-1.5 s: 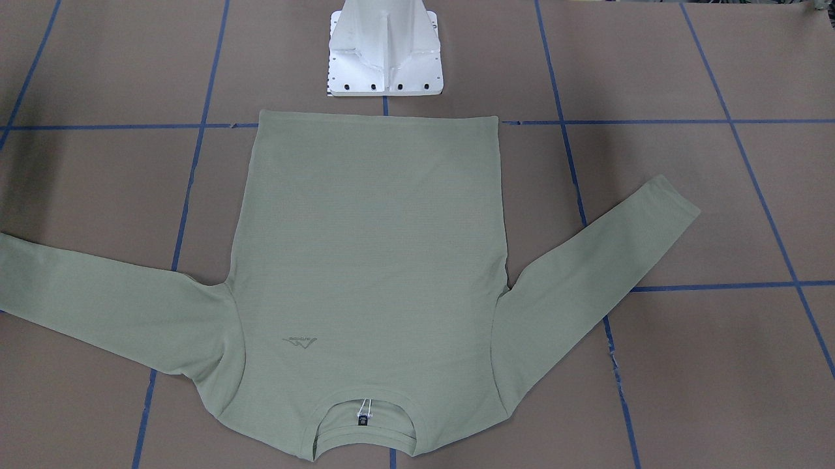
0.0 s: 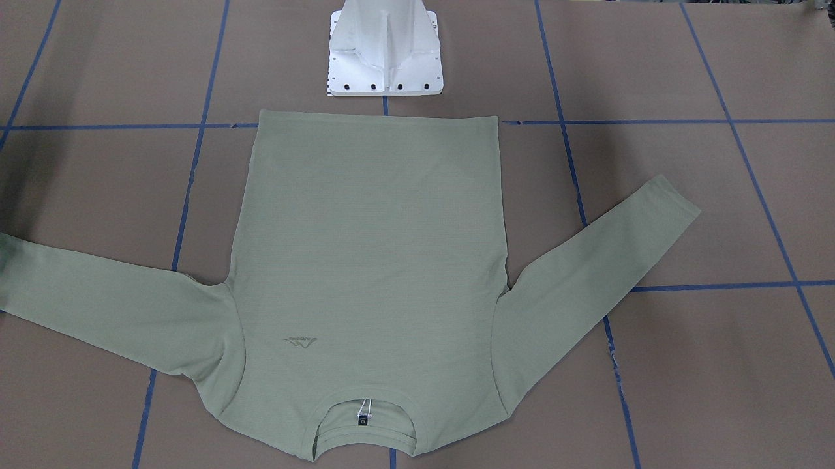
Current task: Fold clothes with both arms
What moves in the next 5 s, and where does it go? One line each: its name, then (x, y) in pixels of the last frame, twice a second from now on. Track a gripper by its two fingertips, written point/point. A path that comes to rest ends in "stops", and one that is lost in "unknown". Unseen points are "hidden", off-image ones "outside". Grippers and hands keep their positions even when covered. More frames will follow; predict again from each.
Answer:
sage green long-sleeve shirt: (357, 287) (357, 287) (357, 287) (357, 287) (357, 287) (358, 287) (361, 287) (364, 287) (373, 286) (387, 284) (400, 283)
robot's right gripper: outside outside outside outside outside outside outside (24, 260)/(23, 260) (109, 294)/(108, 294) (265, 313)/(264, 313) (416, 291)/(414, 292)

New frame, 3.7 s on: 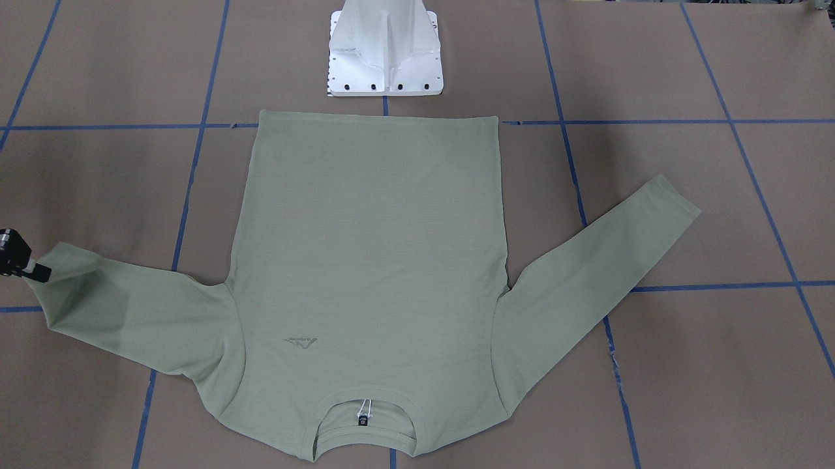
sage green long-sleeve shirt: (365, 287) (379, 285) (392, 284) (402, 283) stops
robot's left gripper: outside outside outside outside outside outside outside outside outside outside/(834, 187) (792, 187)/(754, 186)
robot's right gripper: (45, 273)/(44, 273) (173, 309)/(172, 309) (332, 306)/(330, 307) (442, 285)/(441, 285) (472, 265)/(471, 266) (481, 268)/(480, 269) (496, 284)/(495, 285) (511, 290)/(507, 291) (531, 286)/(492, 295) (499, 266)/(447, 275) (409, 247)/(356, 249)

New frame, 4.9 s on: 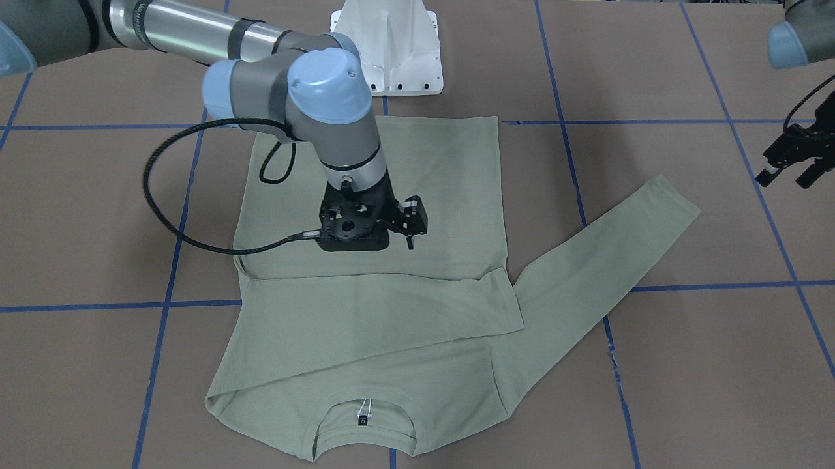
robot's left gripper: (804, 189)/(765, 187) (718, 179)/(684, 185) (697, 179)/(663, 190) (700, 188)/(667, 200) (700, 190)/(668, 202) (698, 192)/(667, 203) (692, 192)/(661, 203) (688, 195)/(663, 204) (683, 197)/(666, 204) (680, 198)/(668, 203) (686, 194)/(665, 203)
robot's right gripper: (421, 249)/(368, 252) (323, 223)/(270, 221) (288, 209)/(235, 208) (289, 205)/(235, 205) (291, 205)/(237, 204) (292, 203)/(238, 203) (292, 202)/(238, 203) (290, 200)/(236, 200) stops

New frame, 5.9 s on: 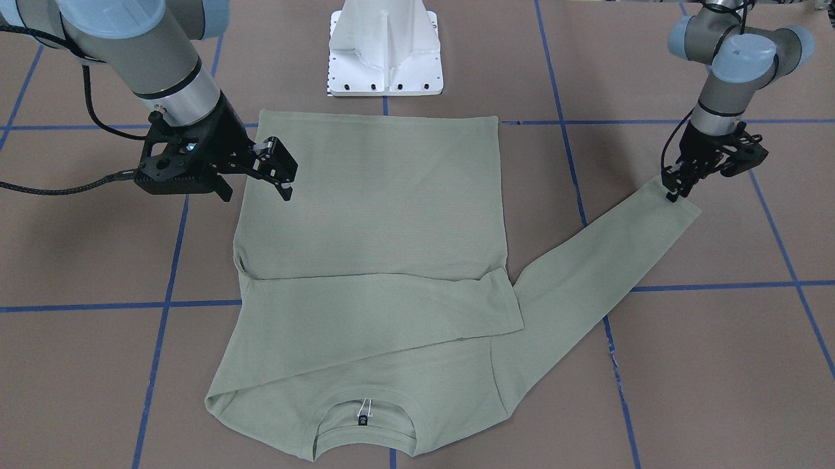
sage green long-sleeve shirt: (404, 283) (403, 283) (402, 283) (399, 284) (394, 285) (388, 287) (382, 286) (376, 285) (371, 284) stops
robot's left gripper: (683, 195)/(667, 202) (673, 197)/(669, 199) (661, 189)/(661, 190) (621, 182)/(620, 182) (550, 204)/(549, 205) (499, 223)/(497, 223) (425, 248)/(424, 249) (342, 210)/(341, 210) (297, 227)/(296, 228) (287, 229)/(285, 230) (277, 232)/(276, 233)
robot's right gripper: (287, 197)/(232, 198) (286, 197)/(232, 198) (283, 196)/(229, 196) (265, 191)/(211, 190) (241, 187)/(189, 184) (213, 178)/(163, 173) (203, 177)/(153, 171) (201, 178)/(152, 171) (199, 175)/(149, 169) (193, 175)/(144, 168) (191, 176)/(142, 169)

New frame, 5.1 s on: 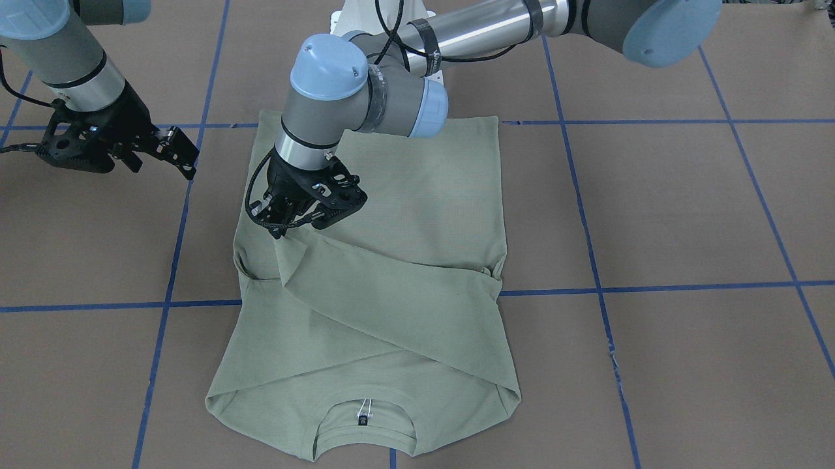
robot's left gripper: (276, 234)/(275, 235) (272, 239)/(269, 240) (281, 233)/(240, 245) (313, 248)/(269, 262) (322, 259)/(281, 272) (309, 248)/(268, 258) (296, 246)/(254, 255) (290, 249)/(248, 257) (281, 250)/(239, 257) (252, 238)/(206, 243) (227, 227)/(178, 229)
robot's right gripper: (191, 176)/(142, 169) (193, 176)/(144, 169) (194, 177)/(144, 170) (190, 177)/(140, 170) (170, 169)/(121, 163) (166, 168)/(117, 162) (162, 169)/(113, 163) (159, 170)/(110, 164) (159, 170)/(110, 164) (158, 170)/(109, 164) (149, 167)/(101, 160)

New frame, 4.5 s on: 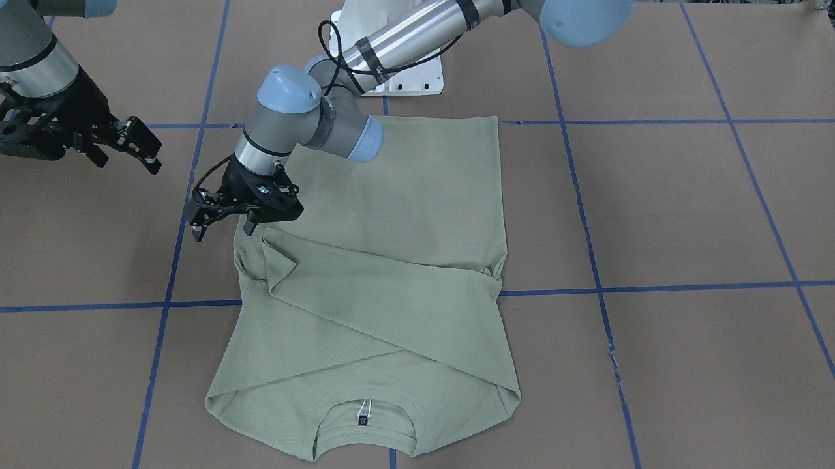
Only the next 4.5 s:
robot's left gripper: (249, 237)/(203, 241) (227, 227)/(178, 229) (238, 239)/(188, 243) (317, 201)/(270, 201) (430, 146)/(386, 137) (477, 126)/(434, 116) (474, 121)/(431, 110) (471, 117)/(428, 105) (466, 113)/(423, 101) (465, 112)/(421, 100)
robot's right gripper: (157, 170)/(108, 164) (148, 167)/(100, 160) (142, 155)/(94, 149) (150, 143)/(102, 138) (213, 135)/(169, 131) (267, 119)/(226, 114) (289, 122)/(249, 119) (291, 121)/(252, 117) (287, 122)/(252, 118) (280, 122)/(259, 120)

